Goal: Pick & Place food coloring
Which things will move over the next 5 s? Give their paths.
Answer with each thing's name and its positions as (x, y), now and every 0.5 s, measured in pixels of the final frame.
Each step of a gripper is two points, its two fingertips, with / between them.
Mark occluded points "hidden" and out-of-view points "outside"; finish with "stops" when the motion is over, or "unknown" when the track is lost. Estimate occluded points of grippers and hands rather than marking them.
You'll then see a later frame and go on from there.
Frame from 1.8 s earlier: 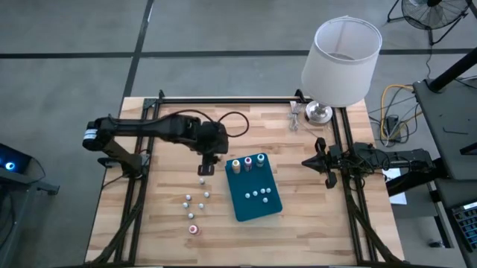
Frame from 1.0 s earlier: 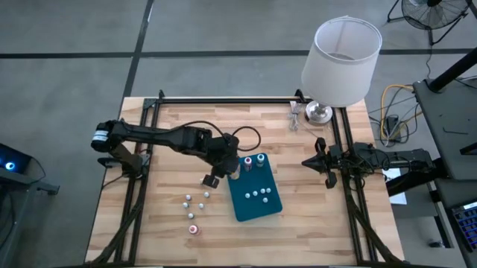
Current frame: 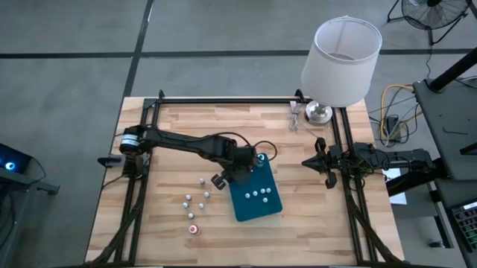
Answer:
robot's left gripper: (244, 172)/(240, 176) (245, 174)/(240, 179) (246, 174)/(242, 179) (247, 173)/(242, 179) (247, 172)/(242, 178) (247, 172)/(242, 178) (246, 172)/(241, 178) (246, 168)/(239, 177) (244, 164)/(237, 173) (228, 159)/(223, 170) (213, 163)/(209, 174)

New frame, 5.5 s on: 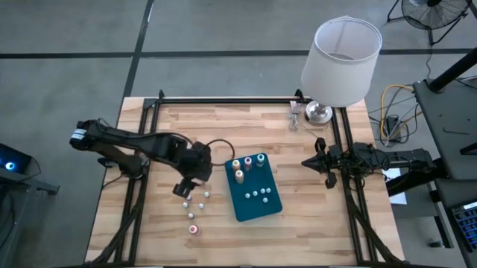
robot's left gripper: (207, 173)/(202, 184) (202, 194)/(194, 203) (198, 213)/(188, 223) (199, 225)/(189, 235) (201, 231)/(191, 240) (202, 228)/(192, 236) stops

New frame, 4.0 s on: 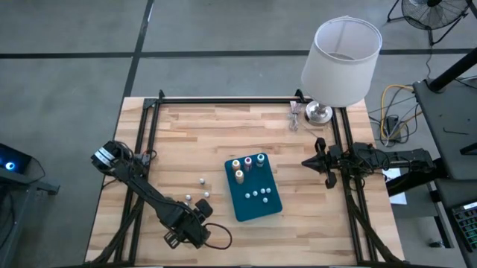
red food coloring bottle: hidden hidden hidden hidden hidden hidden hidden hidden (243, 179) (248, 166) (255, 165)
robot's left gripper: (200, 226)/(192, 233) (200, 228)/(194, 233) (202, 226)/(194, 234) (204, 228)/(196, 237) (203, 229)/(197, 236) (202, 229)/(197, 236) (213, 226)/(208, 232) (232, 201)/(227, 207) (242, 171)/(238, 178) (246, 157)/(243, 164) (255, 157)/(253, 163)

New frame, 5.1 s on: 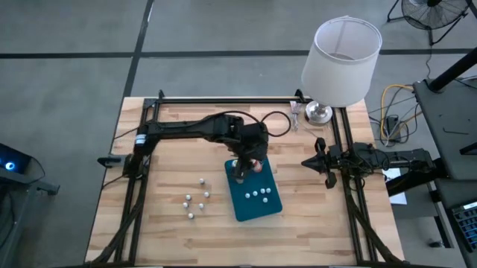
robot's left gripper: (256, 157)/(254, 164) (256, 161)/(253, 167) (257, 165)/(254, 172) (256, 173)/(251, 177) (257, 171)/(252, 176) (257, 168)/(252, 172) (257, 163)/(252, 168) (256, 166)/(251, 171) (256, 170)/(251, 174) (254, 172)/(250, 176) (258, 170)/(254, 174)

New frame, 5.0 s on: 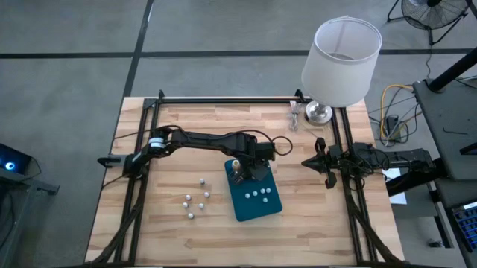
robot's left gripper: (258, 170)/(254, 174) (256, 171)/(252, 175) (257, 168)/(252, 173) (257, 168)/(252, 174) (257, 168)/(252, 174) (256, 168)/(252, 174) (256, 168)/(252, 174) (257, 165)/(251, 173) (258, 163)/(252, 171) (261, 158)/(255, 167) (254, 152)/(249, 162)

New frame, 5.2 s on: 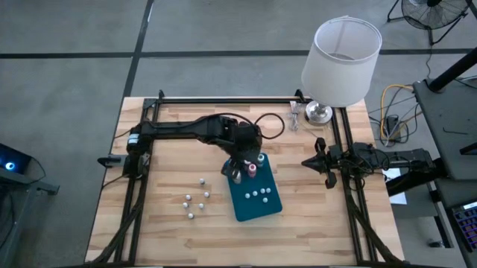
robot's left gripper: (249, 151)/(245, 161) (235, 148)/(231, 159) (216, 148)/(214, 159) (196, 159)/(197, 169) (200, 168)/(199, 178) (201, 173)/(199, 183) (203, 173)/(201, 182) (206, 174)/(203, 184) (207, 176)/(204, 185) stops

